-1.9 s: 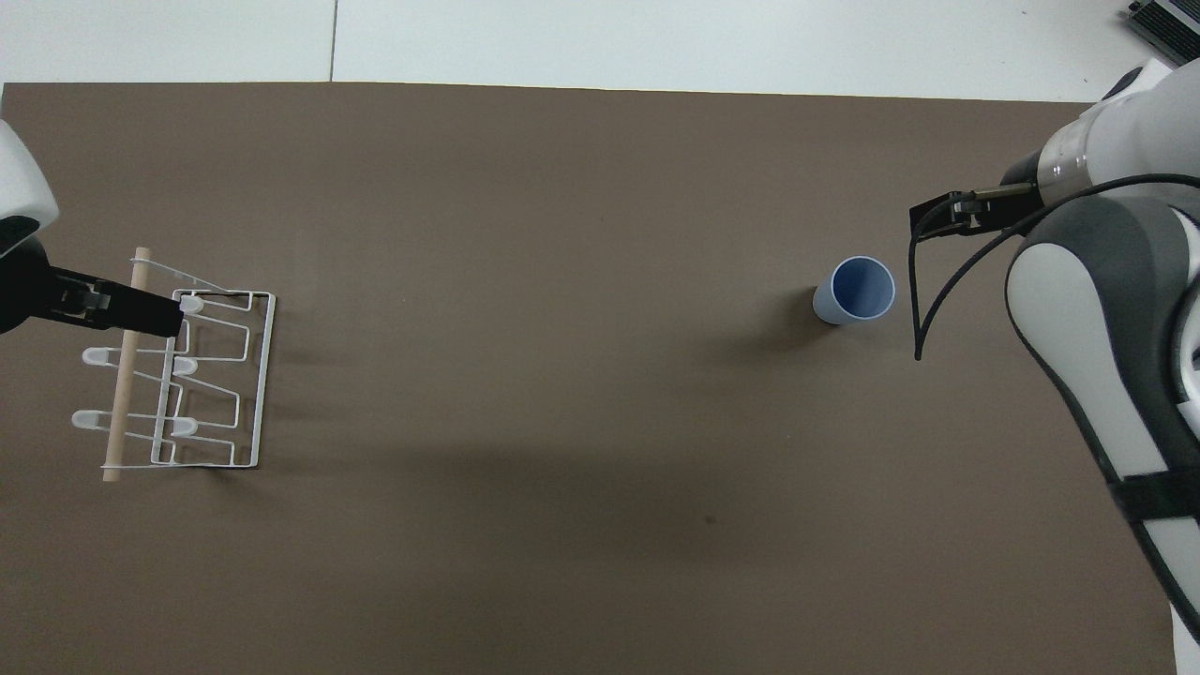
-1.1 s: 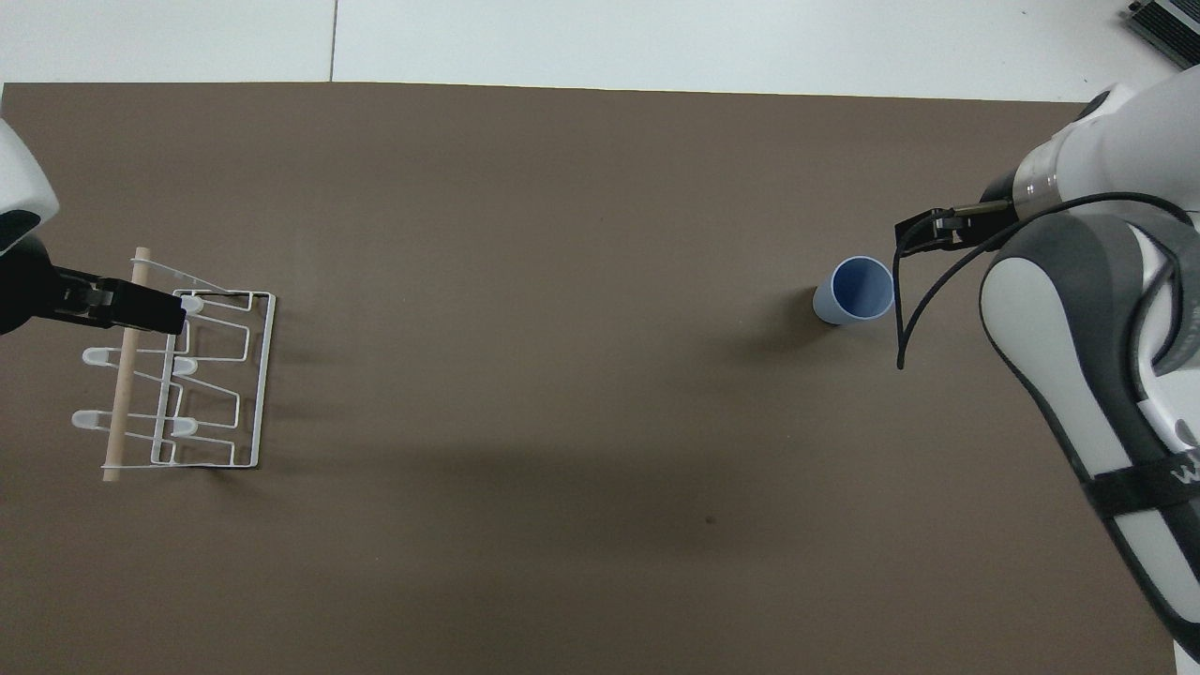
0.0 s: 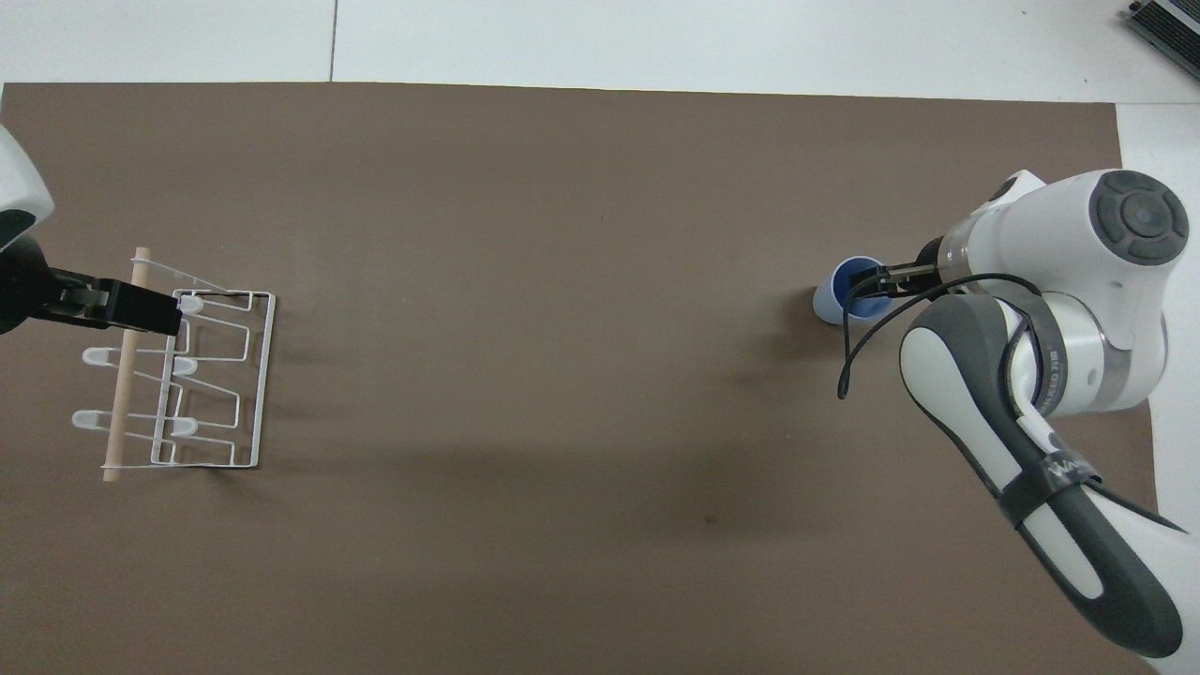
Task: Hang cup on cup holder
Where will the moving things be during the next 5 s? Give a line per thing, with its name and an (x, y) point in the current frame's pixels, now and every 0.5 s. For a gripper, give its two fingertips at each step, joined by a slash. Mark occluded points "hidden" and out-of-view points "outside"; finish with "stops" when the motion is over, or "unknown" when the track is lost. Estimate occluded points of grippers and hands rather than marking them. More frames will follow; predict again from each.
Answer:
blue cup: (855, 292) (855, 292) (855, 292) (858, 303) (862, 308) (876, 295) (889, 282) (859, 294) (763, 308) (603, 304) (476, 289)
robot's left gripper: (167, 320)/(61, 306) (163, 319)/(55, 306) (161, 319)/(54, 306) (163, 320)/(56, 308) (162, 322)/(56, 309) (161, 323)/(55, 310) (163, 323)/(56, 311) (165, 328)/(60, 306) (206, 326)/(119, 278) (275, 340)/(227, 256) (372, 386)/(358, 281)
robot's right gripper: (927, 285)/(857, 290) (933, 293)/(864, 297) (933, 299)/(865, 304) (906, 305)/(878, 308) (893, 305)/(888, 305) (902, 299)/(898, 300) (929, 279)/(925, 280) (903, 284)/(898, 285) (802, 308)/(797, 308) (647, 313)/(642, 313) (513, 300)/(508, 299)

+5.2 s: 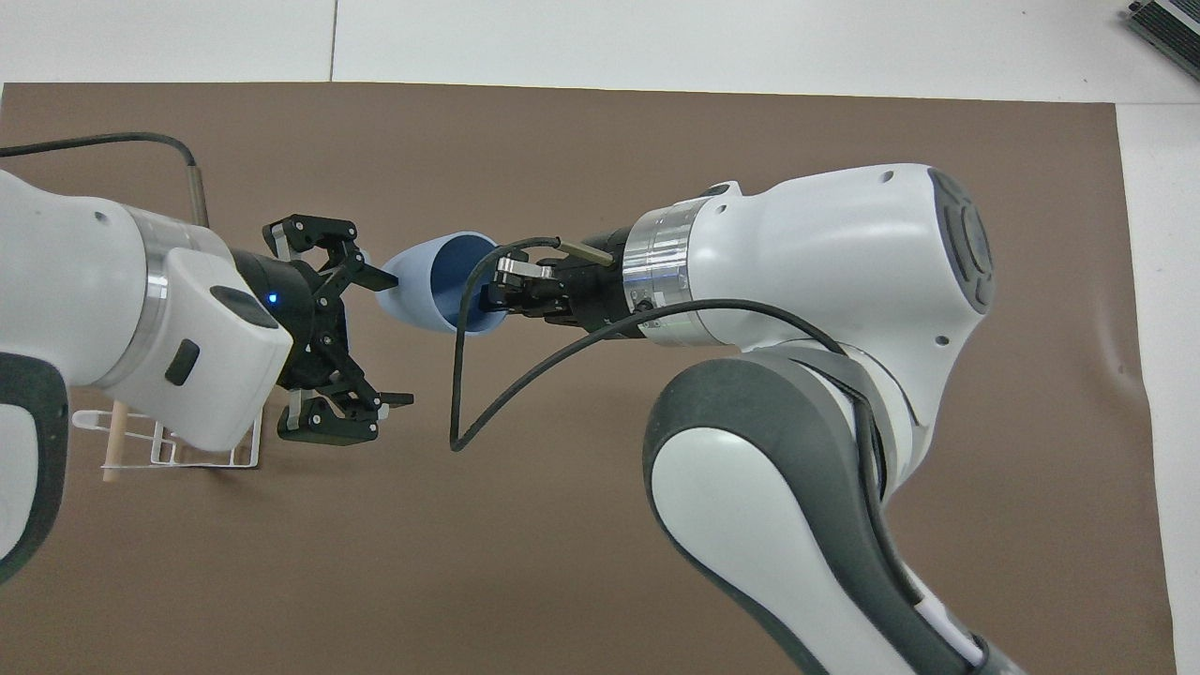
blue cup: (443, 283) (444, 279) (444, 276) (448, 274) (451, 271) (452, 269) (451, 263) (432, 256) (350, 262) (266, 287) hidden
robot's left gripper: (400, 393)/(388, 285) (419, 378)/(401, 273) (405, 356)/(380, 253) (433, 338)/(404, 241) (450, 321)/(423, 235) (451, 318)/(425, 235) (448, 311)/(422, 233) (431, 307)/(406, 229) (325, 311)/(309, 230) (207, 325)/(197, 243) (88, 334)/(80, 248)
robot's right gripper: (489, 301)/(484, 299) (490, 297)/(485, 295) (491, 295)/(486, 293) (493, 293)/(488, 291) (494, 292)/(489, 290) (496, 289)/(491, 287) (517, 281)/(497, 272) (522, 280)/(499, 269) (537, 271)/(515, 260) (674, 273)/(655, 265) (839, 283)/(816, 284)

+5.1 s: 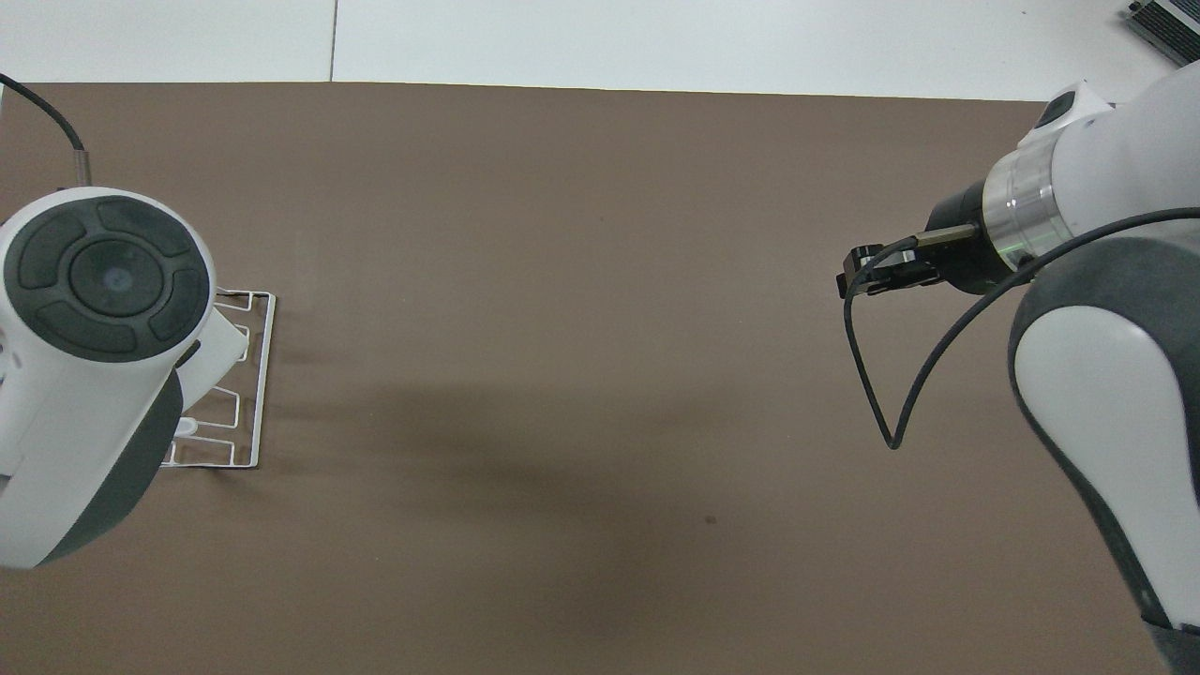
blue cup: hidden (86, 287) (107, 272) (122, 274) (159, 287) hidden (227, 309) hidden hidden hidden (227, 309)
robot's left gripper: (80, 334)/(73, 248) (82, 334)/(72, 251) (86, 312)/(85, 236) (97, 307)/(102, 236) (108, 321)/(106, 238) (110, 323)/(99, 237) (138, 371)/(73, 298) (160, 398)/(75, 335) (160, 398)/(75, 335) (178, 406)/(91, 349) (197, 365)/(119, 298)
robot's right gripper: (862, 284)/(838, 287) (930, 285)/(904, 292) (975, 295)/(925, 306) (1010, 286)/(919, 306) (1006, 286)/(915, 306) (1011, 285)/(920, 305) (1011, 286)/(920, 305) (1022, 285)/(929, 302) (1092, 280)/(996, 270) (1125, 273)/(1029, 278) (1129, 274)/(1034, 280)

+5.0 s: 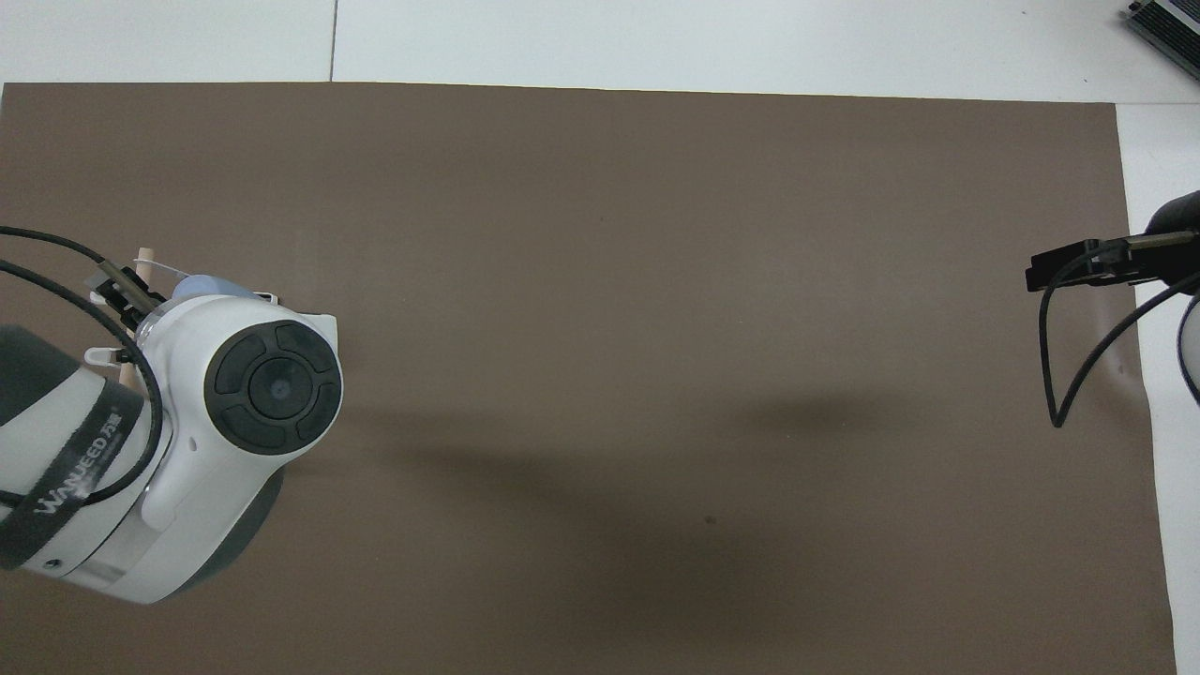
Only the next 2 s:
robot's left gripper: (198, 365)/(120, 298) (201, 374)/(110, 318) (189, 369)/(88, 349) (163, 368)/(59, 366) (163, 353)/(59, 352)

